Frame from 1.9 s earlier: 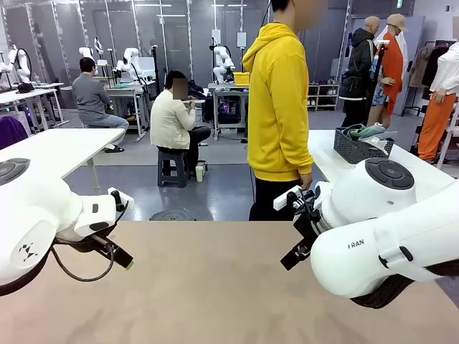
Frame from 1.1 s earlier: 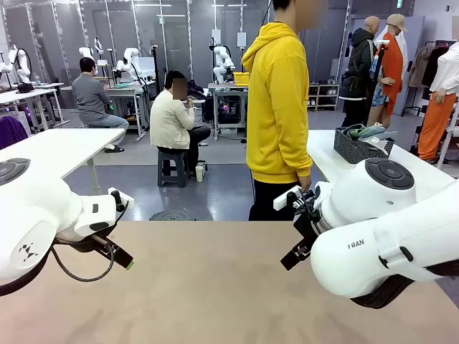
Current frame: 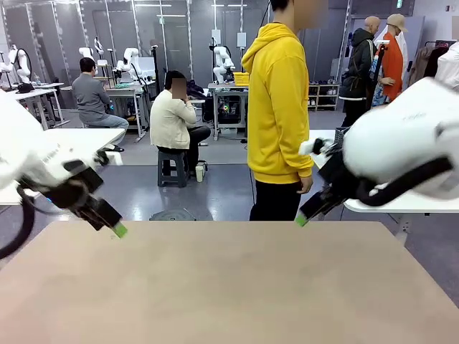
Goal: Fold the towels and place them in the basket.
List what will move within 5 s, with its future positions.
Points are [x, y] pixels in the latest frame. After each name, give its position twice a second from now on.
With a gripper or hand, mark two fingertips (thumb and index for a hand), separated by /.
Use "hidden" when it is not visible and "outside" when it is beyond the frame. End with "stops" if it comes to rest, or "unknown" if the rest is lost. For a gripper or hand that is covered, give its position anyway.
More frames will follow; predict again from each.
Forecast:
green towel: hidden [357, 135] [357, 135] [357, 135] [357, 135] [357, 135] [349, 132] [352, 112] [347, 115] [347, 120] [347, 124]
dark perforated basket: [363, 146] [363, 146] [363, 146] [363, 146] [363, 146] [363, 146] [353, 144] [359, 122] [364, 106] [368, 92] [369, 95]
blue-gray towel: hidden [370, 133] [370, 133] [370, 133] [370, 133] [370, 133] [360, 132] [355, 110] [346, 117] [336, 132] [333, 134]
blue-gray towel: hidden [373, 138] [373, 138] [373, 138] [373, 138] [373, 138] [364, 135] [360, 114] [351, 119] [344, 133] [343, 135]
light gray towel: hidden [370, 143] [370, 143] [370, 143] [370, 143] [370, 143] [360, 141] [359, 118] [354, 122] [348, 136] [348, 139]
hand on the left: [308, 188]/[298, 193] [308, 187]/[298, 191] [324, 170]/[318, 176] [340, 154]/[338, 161] [360, 140]/[360, 149] [378, 142]/[381, 151] [366, 141]/[368, 149] [365, 118]/[367, 127] [369, 103]/[370, 111] [373, 89]/[375, 96] [373, 91]/[377, 97]
hand on the right: outside outside outside outside [341, 115]/[344, 120] outside [339, 120]/[342, 124] [340, 102]/[344, 105] [341, 93]/[345, 94] [341, 86]/[346, 87] [344, 85]/[351, 86]
robot's left gripper: [123, 233]/[103, 227] [45, 204]/[41, 219] outside outside stops
robot's right gripper: [322, 212]/[300, 221] [382, 206]/[377, 196] [458, 215]/outside outside stops

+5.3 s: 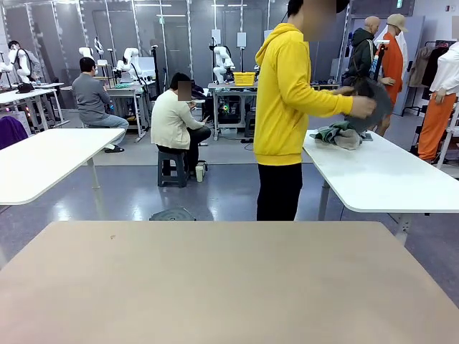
green towel: [344, 130] [344, 130] [344, 130] [344, 130] [344, 130] [344, 130] [345, 128] [353, 116] [349, 110] [271, 168] [240, 193]
dark perforated basket: [369, 105] [373, 159] [418, 174] [424, 175] [428, 176] stops
hand on the left: [372, 100]/[375, 107] [373, 150]/[378, 161] [361, 170]/[359, 178] [322, 180]/[316, 187] [299, 187]/[290, 193] [302, 190]/[291, 194] [303, 190]/[292, 194] [312, 180]/[302, 185] [337, 140]/[335, 150] [288, 133]/[288, 146] [225, 162]/[222, 167]
hand on the right: [346, 89]/[354, 90] outside [396, 150]/[408, 150] [371, 142]/[378, 147] [348, 137]/[352, 144] [332, 133]/[336, 137] [343, 117]/[348, 119] [352, 99]/[356, 100] [344, 85]/[352, 82] [288, 129]/[293, 138] [273, 162]/[273, 167]

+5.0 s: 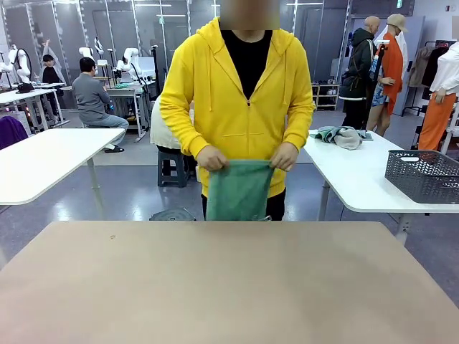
green towel: [240, 193] [239, 211] [217, 178] [217, 279] [218, 284] [219, 288] stops
hand on the left: [225, 162]/[222, 167] [207, 178]/[204, 183] [157, 140]/[157, 150] [157, 211]/[154, 223] [183, 206]/[182, 215] [209, 202]/[210, 208] [237, 198]/[236, 203] [266, 194]/[261, 199] [295, 191]/[286, 196] [308, 196]/[299, 200] [321, 201]/[312, 205]
hand on the right: [273, 162]/[273, 167] [276, 184]/[275, 191] [276, 154]/[271, 166] [281, 211]/[280, 224] [282, 204]/[286, 214] [282, 196]/[292, 204] outside outside outside outside outside
robot's left gripper: outside outside outside outside outside outside outside outside/[26, 234] [19, 268]/[44, 226] [26, 271]/[53, 229] [87, 301]/[116, 258]
robot's right gripper: outside outside outside outside outside outside [454, 186]/outside [393, 218]/[413, 248] [380, 234]/[399, 268] [376, 234]/[397, 268] [343, 260]/[362, 295]

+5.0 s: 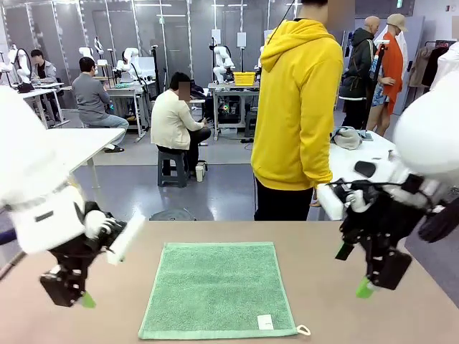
blue-gray towel: [333, 134] [337, 128] [342, 120] [328, 124] [317, 139] [337, 147] [371, 141] [364, 158] [349, 161] stops
hand on the left: [321, 201]/[312, 205] outside [318, 154]/[313, 161] [329, 136]/[326, 144] [330, 136]/[328, 143] [348, 131]/[347, 139] [376, 115]/[377, 124] [363, 142]/[361, 152] [364, 153]/[360, 163] [369, 163]/[366, 171] [366, 167]/[362, 173]
hand on the right: outside outside [340, 97]/[343, 100] [333, 94]/[333, 99] [328, 92]/[328, 98] outside [352, 104]/[358, 108] [341, 124]/[346, 128] [345, 129]/[349, 133] [349, 135]/[354, 140] outside
robot's left gripper: [87, 301]/[116, 258] [116, 312]/[140, 271] [132, 320]/[146, 280] [145, 336]/[153, 298] [148, 340]/[155, 302] outside/[155, 308] outside/[153, 313] outside/[152, 325] [150, 342]/[154, 326] [153, 333]/[153, 332] [153, 328]/[154, 326]
robot's right gripper: [343, 260]/[362, 295] [311, 279]/[325, 314] [299, 292]/[311, 327] [291, 307]/[299, 343] [288, 311]/outside [287, 314]/outside [284, 317]/outside [284, 319]/outside [283, 324]/outside [282, 331]/[282, 336] [284, 326]/[285, 331]

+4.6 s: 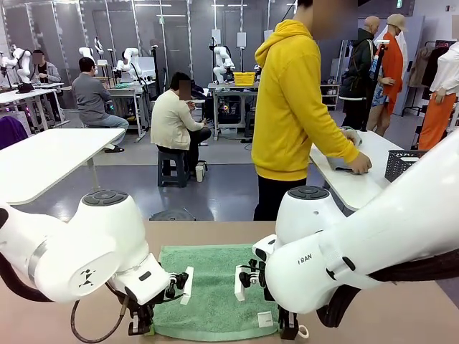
green towel: [217, 291] [219, 287] [223, 280] [224, 279] [224, 280] [223, 279] stops
blue-gray towel: [346, 161] [346, 163] hidden hidden hidden hidden [366, 183] [367, 186] [369, 191] stops
hand on the right: [349, 136]/[354, 141] outside [348, 130]/[357, 132] outside outside outside outside outside [318, 137]/[322, 143] [327, 137]/[332, 141] [326, 125]/[331, 127]
robot's left gripper: [153, 333]/[153, 332] [154, 324]/[154, 322] [153, 294]/[153, 293] [163, 273]/[163, 272] [162, 264]/[162, 263] [165, 268]/[165, 268] [164, 267]/[164, 266] [174, 262]/[175, 261] [170, 262]/[170, 261] [172, 265]/[173, 254] [177, 256]/[176, 241]
robot's right gripper: [282, 331]/[282, 336] [288, 325]/[288, 330] [295, 309]/[295, 314] [289, 283]/[290, 287] [278, 272]/[279, 276] [277, 269]/[278, 272] [276, 267]/[276, 270] [278, 267]/[278, 270] [279, 265]/[279, 268] [279, 260]/[278, 269] [277, 250]/[275, 262]

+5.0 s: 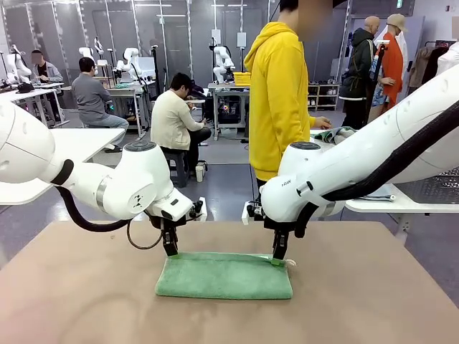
blue-gray towel: [343, 135] [341, 122] [338, 108] [335, 106] [330, 122] [323, 136] [337, 131] [366, 117] hidden hidden hidden
hand on the left: outside outside outside outside outside [335, 125]/[337, 132] outside [374, 96]/[375, 105] [361, 126]/[362, 134] [352, 144]/[354, 151] outside
hand on the right: [326, 125]/[331, 127] [327, 107]/[332, 106] [329, 88]/[334, 86] [328, 83]/[332, 80] [323, 97]/[328, 99] [317, 109]/[321, 114] [327, 101]/[331, 105] [345, 92]/[350, 95] [333, 115]/[338, 118] [333, 131]/[338, 135] [342, 136]/[347, 141]
robot's left gripper: [177, 256]/[176, 241] [170, 259]/[171, 236] [162, 258]/[160, 236] [133, 259]/[122, 242] [96, 268]/[82, 249] [100, 270]/[87, 251] stops
robot's right gripper: [277, 250]/[275, 262] [281, 232]/[279, 254] [292, 235]/[284, 254] [300, 244]/[279, 254] [305, 254]/[278, 257] [304, 252]/[277, 255] [307, 264]/[277, 265] [301, 276]/[271, 275] [298, 277]/[268, 275] [291, 280]/[274, 278] [286, 277]/[273, 276]

